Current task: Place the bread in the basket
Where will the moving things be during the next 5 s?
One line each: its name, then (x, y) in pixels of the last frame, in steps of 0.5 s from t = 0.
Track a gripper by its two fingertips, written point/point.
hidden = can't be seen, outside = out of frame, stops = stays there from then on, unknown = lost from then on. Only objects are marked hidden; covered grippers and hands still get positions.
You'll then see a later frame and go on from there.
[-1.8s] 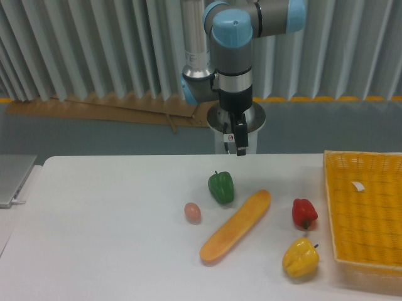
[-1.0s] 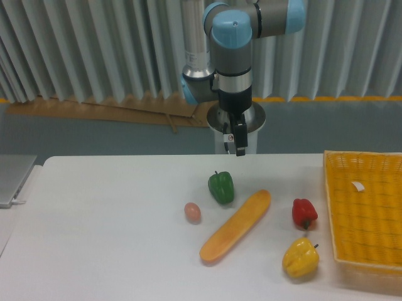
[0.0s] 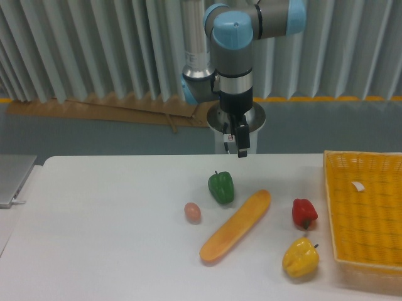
gripper: (241, 156)/(235, 135) (248, 164)/(233, 144) (252, 174)/(232, 155) (254, 177)/(235, 159) (248, 197)/(230, 176) (245, 216)/(227, 194) (246, 233)/(228, 210) (241, 241)/(225, 217) (242, 247)/(225, 223) (241, 249)/(225, 224) (239, 249)/(223, 224)

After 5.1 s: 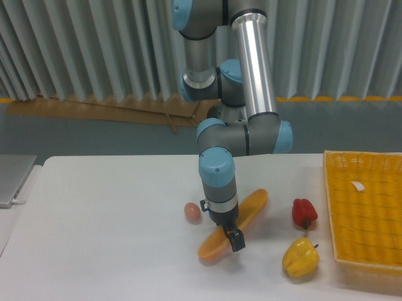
bread baguette: (234, 224) (234, 225) (236, 224) (244, 220) (255, 206) (269, 188) (291, 175) (323, 169) (351, 168) (365, 176) (374, 181)
gripper: (236, 249)/(221, 225) (233, 246)/(224, 232) (233, 244)/(226, 233) (244, 236)/(236, 226) (255, 221)/(246, 212) (269, 201)/(260, 192) (290, 188)/(282, 177) (317, 180)/(312, 169) (346, 179)/(341, 168) (362, 191)/(356, 180) (369, 191)/(364, 180)

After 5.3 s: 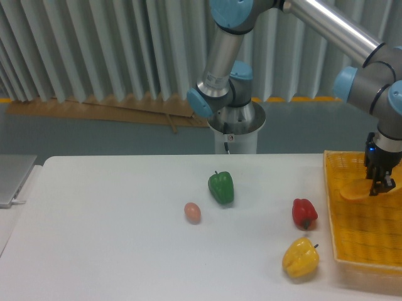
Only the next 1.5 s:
bread baguette: (378, 184) (377, 203) stops
gripper: (374, 194)/(369, 182) (381, 202)/(369, 176) (371, 203)/(358, 178) (339, 205)/(326, 180)

